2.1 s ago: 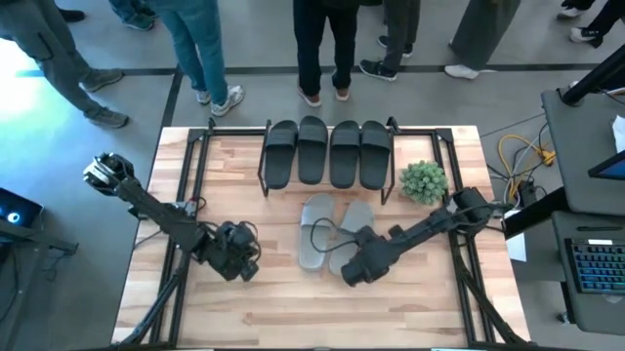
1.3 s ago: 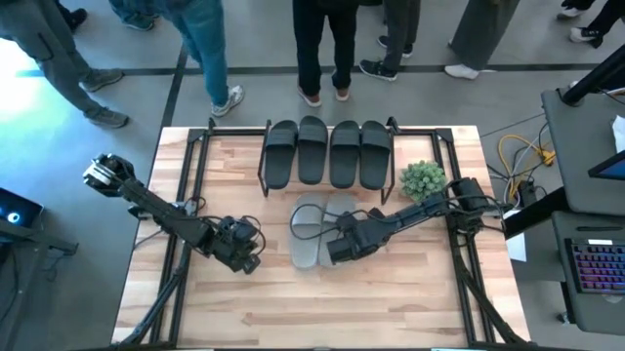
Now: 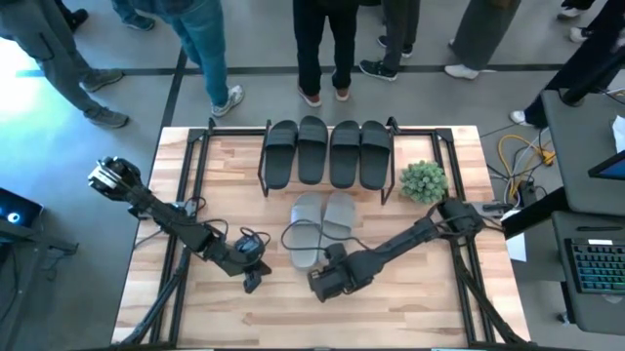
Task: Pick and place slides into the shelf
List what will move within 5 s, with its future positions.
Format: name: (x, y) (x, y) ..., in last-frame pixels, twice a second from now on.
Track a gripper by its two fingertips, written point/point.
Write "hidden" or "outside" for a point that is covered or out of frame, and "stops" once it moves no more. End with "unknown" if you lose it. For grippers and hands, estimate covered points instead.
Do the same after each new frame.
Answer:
light grey slide sandal: (306, 230) (306, 230) (306, 230) (306, 230) (306, 230) (306, 222) (306, 214) (306, 206) (306, 198) (306, 190) (306, 188)
light grey slide sandal: (337, 229) (339, 209) (341, 192) stops
robot's left gripper: (272, 272)/(272, 273) (272, 271)/(272, 271) (272, 271)/(272, 271) (278, 280)/(278, 280) (298, 289)/(298, 289) (306, 294)/(306, 294) (310, 274)/(310, 274) (312, 246)/(312, 246) (315, 221)/(315, 221) (298, 251)/(298, 251) (293, 248)/(293, 248)
robot's right gripper: (328, 273)/(328, 273) (333, 232)/(333, 232) (334, 241)/(334, 240) (350, 273)/(350, 273) (369, 285)/(369, 285) (398, 291)/(399, 291) (400, 290)/(400, 290) (400, 289)/(400, 289) (397, 285)/(397, 285) (385, 268)/(385, 268) (382, 242)/(382, 242)

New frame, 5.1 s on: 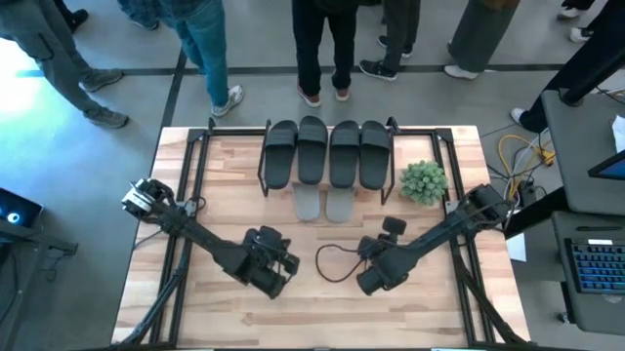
robot's left gripper: (291, 243)/(291, 243) (276, 239)/(276, 239) (256, 228)/(256, 228) (252, 244)/(252, 244) (244, 237)/(244, 237) (253, 240)/(253, 240) (271, 230)/(271, 230) (291, 225)/(291, 225) (311, 216)/(311, 216) (312, 214)/(312, 214) (307, 213)/(307, 213)
robot's right gripper: (380, 238)/(380, 238) (365, 253)/(365, 253) (362, 263)/(362, 263) (365, 255)/(365, 255) (364, 255)/(364, 255) (365, 241)/(365, 241) (358, 241)/(358, 241) (361, 246)/(361, 246) (379, 252)/(379, 252) (392, 257)/(392, 257) (394, 258)/(394, 258)

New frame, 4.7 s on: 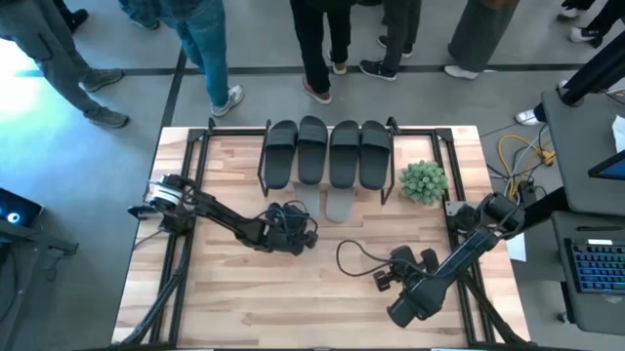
robot's left gripper: (309, 214)/(309, 214) (303, 212)/(303, 212) (309, 201)/(309, 201) (312, 227)/(312, 227) (311, 231)/(311, 231) (311, 214)/(311, 214) (318, 229)/(318, 229) (291, 244)/(291, 244) (268, 249)/(268, 249) (263, 245)/(263, 245) (262, 245)/(262, 245)
robot's right gripper: (394, 258)/(394, 258) (394, 258)/(394, 258) (394, 259)/(394, 259) (395, 259)/(395, 259) (395, 259)/(395, 259) (395, 258)/(395, 258) (390, 269)/(390, 269) (362, 270)/(362, 270) (352, 249)/(352, 249) (345, 225)/(345, 225) (338, 216)/(338, 216)

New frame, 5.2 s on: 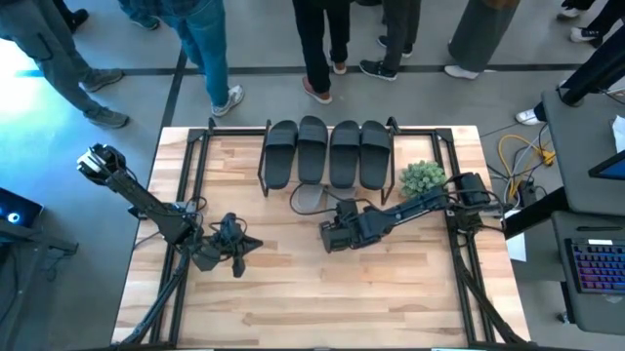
robot's left gripper: (262, 244)/(262, 244) (263, 244)/(263, 244) (263, 244)/(263, 244) (263, 244)/(263, 244) (265, 248)/(265, 248) (278, 226)/(278, 226) (277, 182)/(277, 182) (253, 176)/(253, 176) (236, 172)/(236, 172) (229, 187)/(229, 187) (234, 200)/(234, 200)
robot's right gripper: (338, 216)/(338, 216) (332, 216)/(332, 216) (335, 227)/(335, 227) (339, 216)/(339, 216) (332, 256)/(332, 256) (345, 237)/(345, 237) (354, 194)/(354, 194) (384, 180)/(384, 180) (395, 176)/(395, 176) (393, 180)/(393, 180) (397, 196)/(397, 196)

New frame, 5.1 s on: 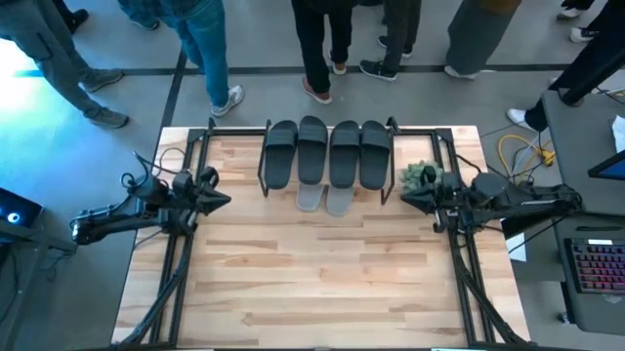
robot's left gripper: (233, 200)/(233, 200) (235, 206)/(235, 206) (241, 211)/(241, 211) stops
robot's right gripper: (400, 197)/(400, 197) (407, 209)/(407, 209) (402, 217)/(402, 217) (399, 223)/(399, 223) stops

